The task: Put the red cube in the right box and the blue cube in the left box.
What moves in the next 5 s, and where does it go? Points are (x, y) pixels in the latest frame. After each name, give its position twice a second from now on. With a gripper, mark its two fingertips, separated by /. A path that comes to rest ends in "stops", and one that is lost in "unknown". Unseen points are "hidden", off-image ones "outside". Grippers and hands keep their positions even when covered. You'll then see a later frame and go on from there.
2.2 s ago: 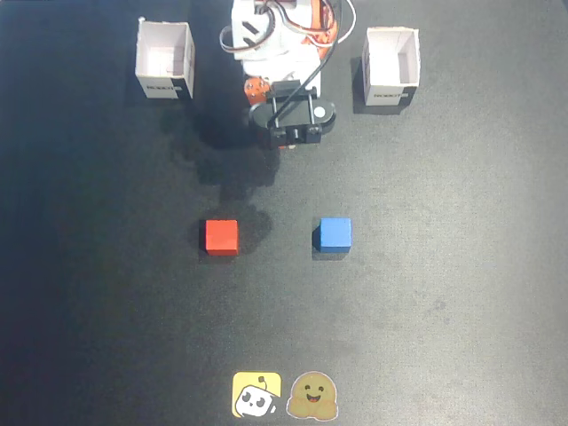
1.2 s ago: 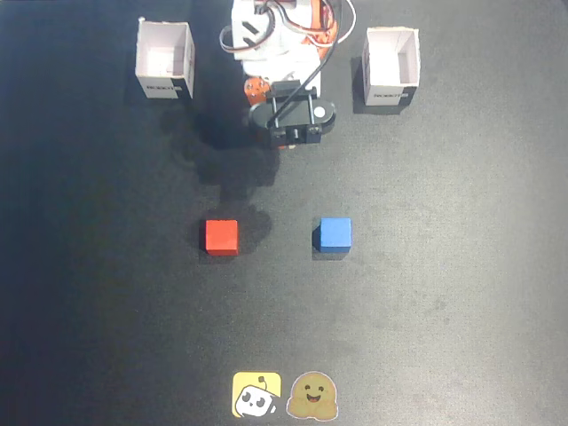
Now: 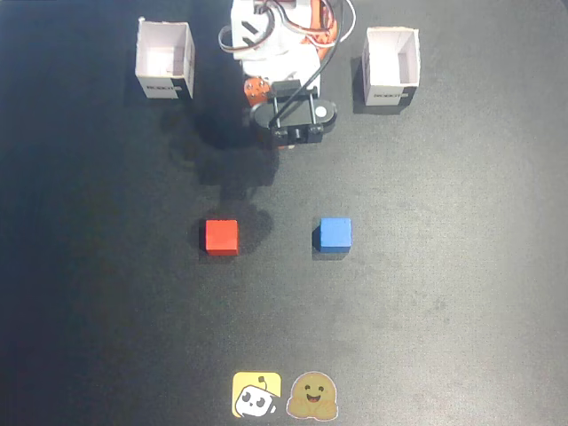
red cube: (222, 237) (222, 237) (222, 237) (222, 237) (222, 237) (222, 237) (222, 237) (222, 237) (221, 237) (219, 234) (184, 181)
gripper: (286, 146)/(285, 146) (286, 146)/(285, 146) (285, 150)/(285, 150) (262, 175)/(262, 175) (242, 209)/(223, 208) (235, 229)/(200, 228) (245, 243)/(204, 244) (240, 250)/(200, 250) (240, 249)/(209, 250) (236, 249)/(210, 249) (218, 211)/(191, 208)

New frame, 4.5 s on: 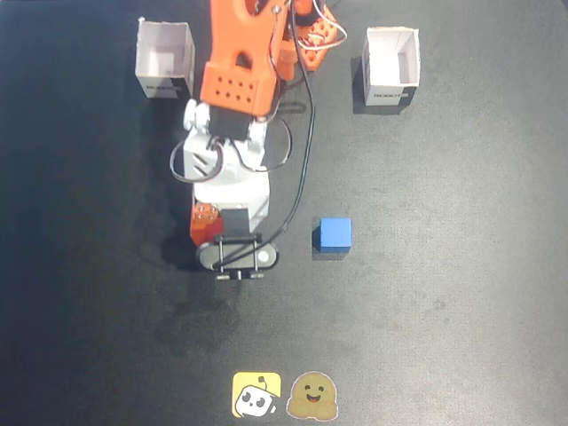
red cube: (219, 234) (184, 181) (149, 127) (144, 86) (147, 48) (154, 51) (161, 54) stops
gripper: (236, 249)/(210, 249) (218, 211)/(191, 208) (160, 157)/(135, 144) (149, 97)/(128, 77) (155, 68)/(139, 46) (147, 47)/(136, 23) (148, 48)/(135, 18) (147, 52)/(136, 31) (151, 90)/(141, 79) (215, 139)/(202, 134) (266, 146)/(258, 146)

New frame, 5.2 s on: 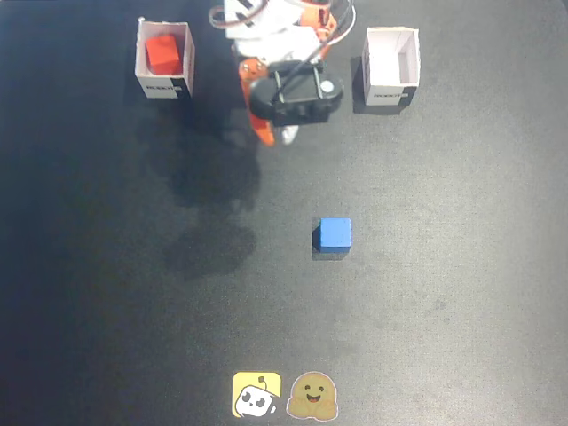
blue cube: (335, 234) (335, 234) (335, 234) (335, 234) (335, 234) (335, 234) (336, 234) (336, 234) (337, 234) (335, 235) (325, 208)
gripper: (282, 145)/(273, 145) (298, 140)/(290, 141) (299, 135)/(294, 136) (317, 160)/(309, 162) (340, 198)/(323, 200) (352, 222)/(327, 226) (352, 234)/(319, 240) (358, 234)/(320, 240) (361, 237)/(322, 243) (352, 240)/(327, 244) (341, 218)/(315, 220)

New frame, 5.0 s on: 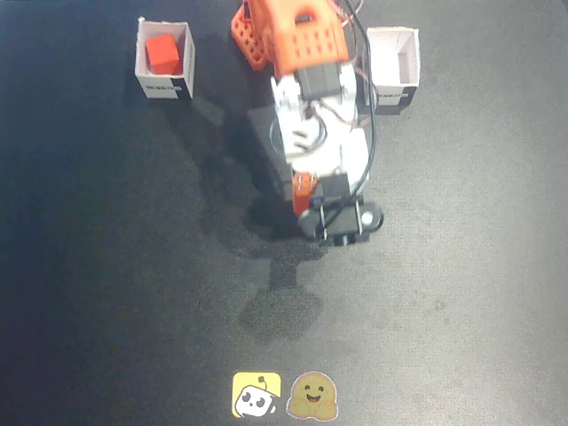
blue cube: (325, 208) (333, 186) (385, 167) (401, 138) (411, 95) (411, 64) (410, 47) (406, 38) (403, 39) (390, 59) (387, 64)
gripper: (341, 218)/(315, 220) (351, 199)/(324, 203) (399, 170)/(373, 178) (414, 140)/(388, 150) (421, 92)/(397, 106) (418, 62)/(395, 78) (415, 41)/(395, 60) (409, 30)/(391, 50) (409, 29)/(390, 51) (411, 28)/(390, 54) (409, 31)/(403, 38)

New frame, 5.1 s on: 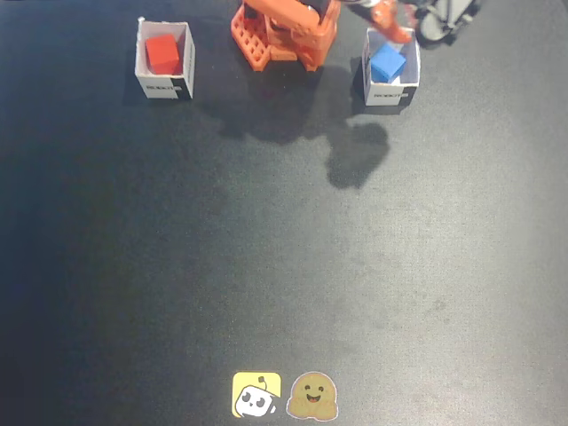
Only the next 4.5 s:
gripper: (413, 33)/(409, 38) (425, 62)/(425, 62) (429, 103)/(429, 103) (373, 130)/(373, 130) (295, 136)/(295, 136) (278, 119)/(278, 119) (279, 143)/(279, 143) (288, 149)/(288, 149) stops

